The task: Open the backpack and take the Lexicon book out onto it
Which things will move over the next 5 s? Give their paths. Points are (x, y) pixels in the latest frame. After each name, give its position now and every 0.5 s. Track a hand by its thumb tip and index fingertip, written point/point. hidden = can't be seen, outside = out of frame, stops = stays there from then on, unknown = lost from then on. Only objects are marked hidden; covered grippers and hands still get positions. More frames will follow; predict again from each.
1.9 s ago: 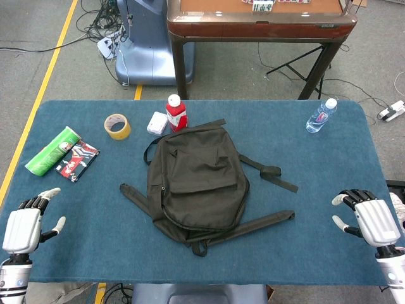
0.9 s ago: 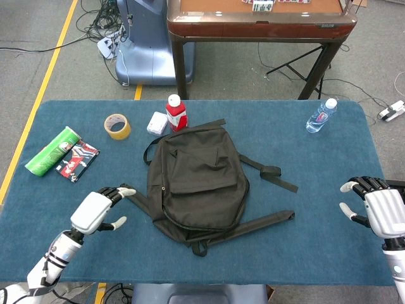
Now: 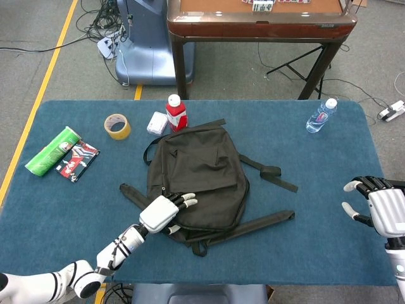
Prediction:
black backpack: (197, 184) (197, 184) (197, 201) (200, 211) stops
left hand: (179, 227)/(197, 201) (187, 221)/(196, 211) (189, 241)/(199, 231) (203, 223)/(205, 213) (190, 185)/(191, 176) (182, 171)/(182, 162) (182, 178)/(183, 169) (189, 186)/(190, 177) (185, 181)/(186, 172) stops
right hand: (343, 203)/(344, 190) (346, 203)/(347, 191) (344, 204)/(346, 191) (325, 216)/(324, 203) (272, 237)/(267, 226) (234, 236)/(227, 227) (223, 227)/(216, 218) (227, 231)/(218, 217) (213, 227)/(204, 215) (208, 225)/(199, 212) (204, 223)/(196, 210)

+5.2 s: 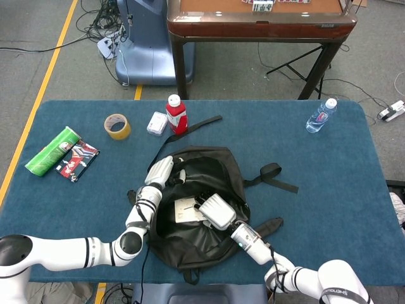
white and yellow book: (195, 198) (194, 193) (192, 191) (194, 193) (206, 210) (261, 181) (261, 171) (225, 191) (210, 193) (211, 184) (211, 184)
left hand: (183, 179)/(183, 170) (182, 177)/(182, 168) (178, 175)/(178, 167) (174, 174)/(175, 165) (170, 174)/(170, 165) (168, 189)/(173, 177) (171, 218)/(181, 187) (152, 194)/(154, 162) (139, 188)/(138, 157) (123, 187)/(122, 155) (98, 188)/(94, 155)
right hand: (203, 222)/(195, 209) (201, 214)/(194, 205) (199, 209)/(192, 201) (201, 207)/(196, 201) (218, 208)/(212, 201) (282, 177)/(275, 170) (277, 167)/(270, 159) (237, 179)/(231, 172) (221, 174)/(217, 160) (245, 172)/(243, 133) (311, 190)/(307, 177)

